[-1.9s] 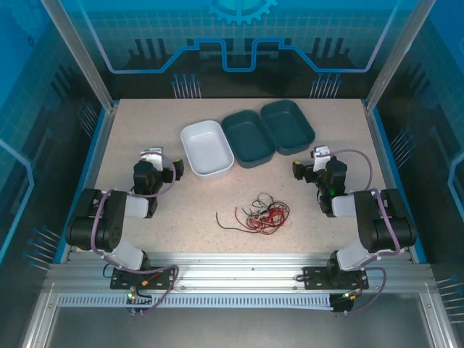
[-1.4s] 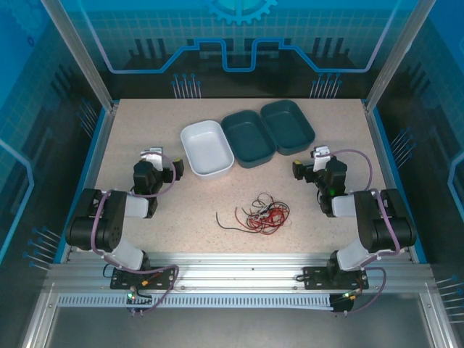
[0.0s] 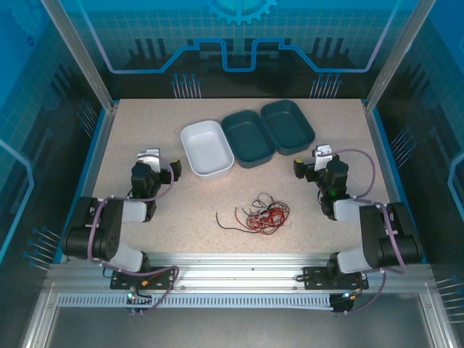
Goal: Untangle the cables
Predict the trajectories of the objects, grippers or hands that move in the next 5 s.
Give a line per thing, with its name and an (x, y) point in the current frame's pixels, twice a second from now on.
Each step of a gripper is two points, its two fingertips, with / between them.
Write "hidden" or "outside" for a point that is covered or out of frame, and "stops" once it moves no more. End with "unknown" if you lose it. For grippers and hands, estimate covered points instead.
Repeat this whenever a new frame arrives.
robot's left gripper: (151, 160)/(175, 160) (146, 146)/(170, 142) (170, 163)/(190, 159) (197, 185)/(216, 185) (219, 201)/(237, 202) (235, 207)/(248, 208) (251, 207)/(255, 207) (248, 194)/(249, 194) stops
robot's right gripper: (299, 159)/(324, 155) (313, 150)/(341, 153) (308, 175)/(338, 178) (296, 206)/(320, 205) (284, 216)/(297, 218) (275, 213)/(287, 217) (273, 212)/(277, 213) (270, 198)/(273, 199) (280, 214)/(287, 216) (270, 213)/(277, 216) (268, 214)/(273, 216)

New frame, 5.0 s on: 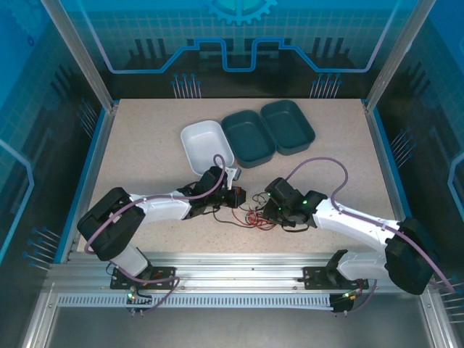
red cable: (269, 214) (271, 210) (273, 204) (275, 192) (279, 176) (286, 159) (293, 148) (298, 141) (296, 145) (289, 144) (286, 144)
red cable: (266, 216) (267, 213) (268, 209) (269, 203) (270, 200) (270, 198) (270, 197) (272, 195) (281, 197) stops
red cable: (265, 215) (266, 213) (268, 209) (268, 204) (269, 200) (269, 199) (269, 198) (271, 196) (280, 198) stops
tangle of black, white and red cables: (257, 212) (258, 210) (258, 206) (259, 203) (260, 200) (261, 199) (261, 198) (264, 196) (274, 199) (271, 195) (270, 196)
robot's left gripper: (246, 196)/(246, 196) (245, 196)/(246, 196) (245, 196)/(245, 196) (242, 196)/(242, 196) (237, 196)/(238, 196) (237, 196)/(237, 196) (235, 199)/(235, 199) (234, 198)/(234, 198) (234, 194)/(242, 195) (260, 183)/(268, 192) (272, 185)/(280, 192)
robot's right gripper: (268, 214)/(273, 216) (269, 208)/(270, 208) (278, 191)/(278, 191) (280, 172)/(280, 172) (292, 154)/(292, 154) (301, 136)/(301, 136) (315, 120)/(315, 120) (322, 103)/(322, 103) (304, 110)/(304, 110) (293, 115)/(293, 115) (289, 118)/(289, 118)

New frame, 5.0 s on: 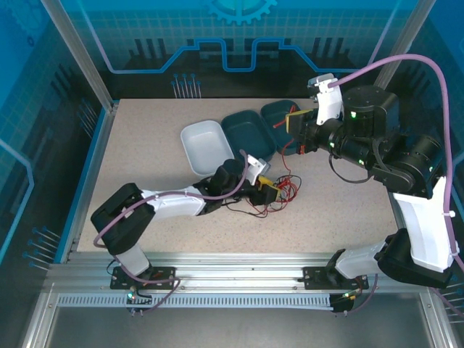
red cable: (286, 144) (296, 146) (316, 146) (314, 139) (313, 129) (320, 125) (295, 113) (260, 107) (250, 113) (243, 115) (236, 116)
red cable: (281, 194) (281, 196) (268, 203) (264, 205) stops
red cable: (280, 194) (280, 197) (267, 203) (264, 204) stops
tangle of black, white and red cables: (270, 196) (272, 197) (262, 203) (258, 205) stops
robot's left gripper: (272, 185)/(280, 192) (273, 191)/(273, 191) (259, 195)/(260, 195) (247, 194)/(256, 197) (246, 193)/(255, 197) (243, 193)/(254, 196) (244, 183)/(261, 188) (215, 161)/(236, 168) (225, 144)/(245, 151) (218, 161)/(235, 167) (221, 160)/(237, 166)
robot's right gripper: (289, 118)/(289, 118) (306, 115)/(306, 115) (339, 118)/(339, 118) (339, 109)/(339, 109) (325, 93)/(325, 93) (350, 76)/(350, 76) (291, 64)/(291, 64) (257, 58)/(257, 58) (239, 65)/(239, 65) (238, 66)/(238, 66) (235, 68)/(235, 68)

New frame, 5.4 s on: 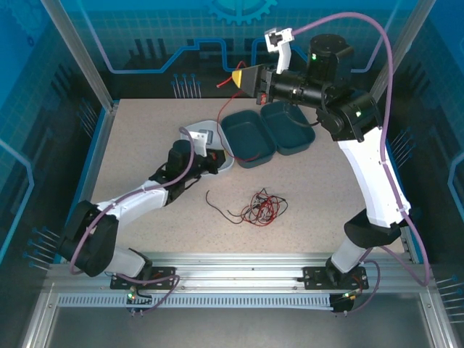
red cable: (231, 116) (217, 121) (206, 128) (206, 143) (205, 151) stops
red cable: (264, 209) (264, 209) (264, 209) (264, 209) (264, 209) (264, 209) (264, 209) (264, 209) (263, 206) (261, 199) (259, 192)
red cable: (265, 207) (265, 207) (265, 207) (265, 207) (265, 207) (265, 207) (265, 207) (265, 207) (264, 205) (262, 200) (260, 195)
tangle of black, white and red cables: (257, 207) (257, 207) (257, 207) (257, 207) (257, 207) (257, 207) (257, 207) (257, 207) (256, 206) (253, 203) (250, 200)
robot's left gripper: (225, 152)/(226, 152) (200, 131)/(201, 131) (198, 138)/(198, 138) (197, 146)/(198, 146) (197, 155)/(200, 153) (179, 146)/(198, 139) (180, 161)/(199, 157) (237, 183)/(251, 191) (252, 191)/(260, 200) (259, 195)/(259, 195) (258, 183)/(259, 183)
robot's right gripper: (235, 76)/(235, 76) (235, 100)/(235, 100) (215, 132)/(215, 132) (210, 148)/(210, 148) (215, 161)/(215, 161) (215, 169)/(222, 166) (235, 166)/(244, 163) (274, 189)/(291, 188) (277, 199)/(304, 200) (277, 199)/(303, 203) (268, 198)/(293, 203)

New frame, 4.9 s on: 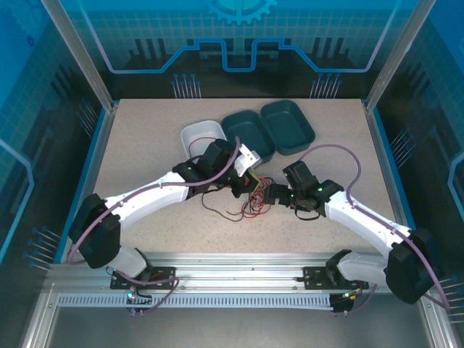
red cable: (260, 194) (257, 187) (258, 179) (261, 165) (261, 152) (258, 142) (242, 130) (220, 120) (211, 126) (209, 140) (211, 150)
red cable: (260, 196) (258, 194) (259, 192) (260, 186) (261, 187) (262, 192) (262, 197) stops
robot's left gripper: (259, 183)/(259, 184) (254, 175)/(254, 175) (254, 164)/(254, 164) (256, 150)/(257, 151) (258, 136)/(258, 136) (248, 125)/(248, 126) (230, 109)/(230, 109) (199, 97)/(199, 97) (199, 113)/(199, 113) (200, 134)/(200, 134) (199, 140)/(211, 140)
robot's right gripper: (269, 196)/(293, 201) (269, 199)/(292, 206) (276, 189)/(298, 195) (267, 190)/(287, 192) (265, 191)/(285, 194) (268, 195)/(281, 198) (270, 198)/(279, 201) (272, 196)/(285, 199) (274, 199)/(287, 202) stops

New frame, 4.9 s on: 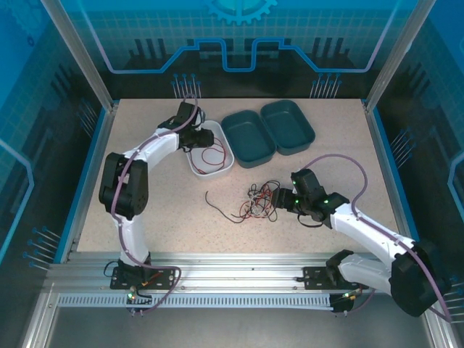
red cable: (264, 198) (264, 198) (264, 198) (264, 198) (264, 198) (265, 187) (263, 167) (261, 152) (257, 143) (249, 138) (244, 139)
robot's left gripper: (200, 141)/(210, 141) (195, 139)/(215, 138) (201, 154)/(222, 154) (193, 163)/(213, 161) (190, 163)/(210, 160) (188, 161)/(208, 158) (196, 159)/(214, 158) (220, 161)/(233, 170) (241, 162)/(252, 177) (246, 152)/(257, 167) (253, 151)/(254, 153)
robot's right gripper: (275, 198)/(289, 202) (277, 194)/(291, 198) (272, 190)/(283, 192) (271, 194)/(281, 195) (268, 196)/(271, 196) (273, 181)/(273, 181) (270, 161)/(270, 161) (271, 137)/(271, 137) (269, 123)/(269, 123) (257, 126)/(257, 126) (251, 129)/(251, 129)

